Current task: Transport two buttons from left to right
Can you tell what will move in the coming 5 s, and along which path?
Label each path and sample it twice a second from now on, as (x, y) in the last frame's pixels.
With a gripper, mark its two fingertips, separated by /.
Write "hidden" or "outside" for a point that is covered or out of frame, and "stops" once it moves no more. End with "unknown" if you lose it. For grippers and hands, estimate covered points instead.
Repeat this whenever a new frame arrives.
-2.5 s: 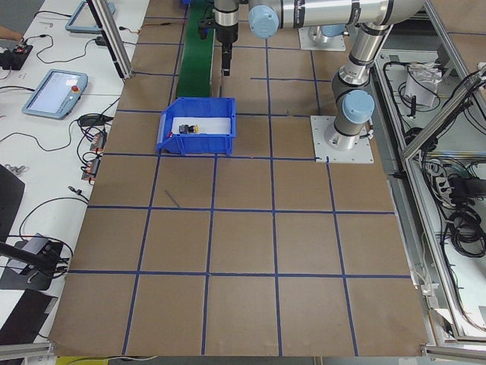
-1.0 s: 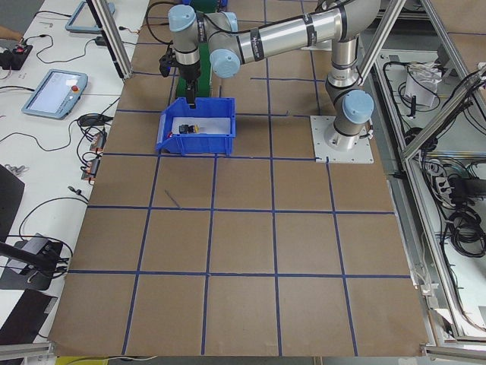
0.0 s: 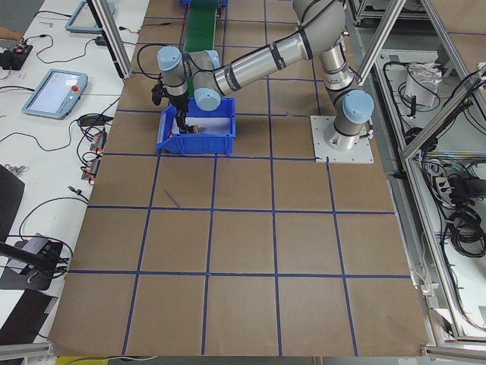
yellow-capped push button: (188, 129) (188, 129) (188, 129) (188, 129) (186, 123) (188, 102) (191, 80) (192, 76) (194, 72) stops
robot's left gripper: (185, 129)/(187, 113) (187, 133)/(189, 118) (188, 135)/(190, 120) (190, 133)/(191, 126) (187, 128)/(188, 122) (192, 105)/(192, 99) (193, 83)/(192, 77) (195, 73)/(194, 68) (198, 71)/(196, 66) (198, 73)/(195, 67) (190, 74)/(187, 62)

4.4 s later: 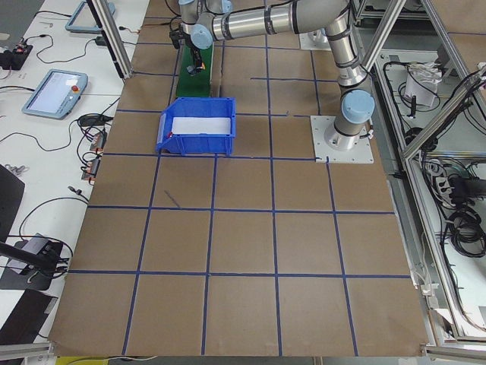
yellow-capped push button: (196, 69) (198, 71) (199, 73) hidden hidden hidden hidden hidden hidden (200, 59) (200, 57)
robot's left gripper: (198, 73)/(196, 67) (193, 72)/(189, 61) (179, 91)/(180, 78) (178, 114)/(183, 99) (176, 123)/(185, 109) (174, 128)/(186, 116) (172, 131)/(185, 119) (171, 137)/(184, 126) (171, 139)/(183, 127) stops
robot's right gripper: outside outside outside outside outside outside outside outside outside (214, 6)/outside (208, 23)/(205, 13)

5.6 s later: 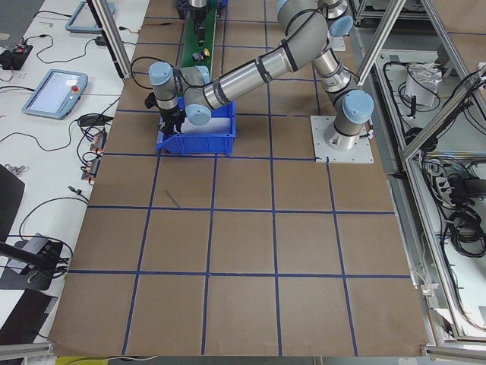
red-capped push button: (174, 136) (176, 129) (179, 120) (186, 102) (193, 84) (195, 78) (194, 80) (193, 81) (193, 79) stops
robot's left gripper: (171, 139)/(181, 130) (172, 136)/(177, 132) (171, 120)/(175, 116) (179, 96)/(181, 92) (189, 80)/(190, 76) (193, 76)/(193, 72) (190, 77)/(190, 71) (183, 80)/(183, 66) (192, 83)/(195, 71) (209, 79)/(211, 67) (215, 69)/(217, 57)
robot's right gripper: (201, 47)/(197, 37) (198, 53)/(194, 43) (197, 56)/(193, 46) (196, 56)/(194, 51) (191, 46)/(189, 41) (186, 11)/(185, 7) outside outside outside outside outside

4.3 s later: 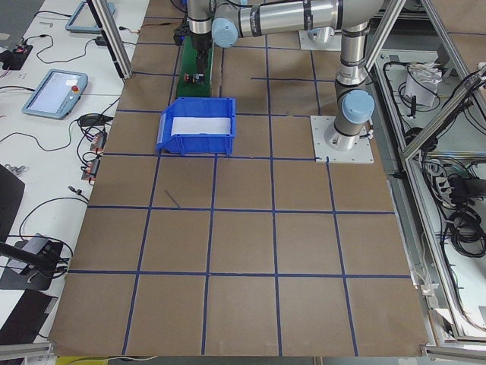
red-capped push button: (194, 78) (194, 76) (194, 74) (194, 72) (194, 70) (194, 68) (194, 66) (195, 65) (195, 63) stops
robot's left gripper: (203, 81)/(205, 69) (211, 75)/(213, 63) (220, 61)/(221, 49) (222, 59)/(223, 45) (218, 63)/(219, 47) stops
robot's right gripper: outside outside outside outside outside outside outside outside outside outside (190, 19)/(190, 11)

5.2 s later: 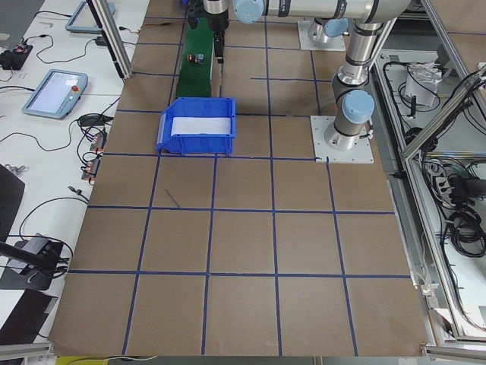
robot's right gripper: (192, 26)/(194, 17) (200, 40)/(203, 31) (202, 47)/(205, 38) (196, 51)/(199, 41) (193, 57)/(196, 48) (193, 54)/(194, 50) (189, 31)/(189, 28) outside outside outside outside

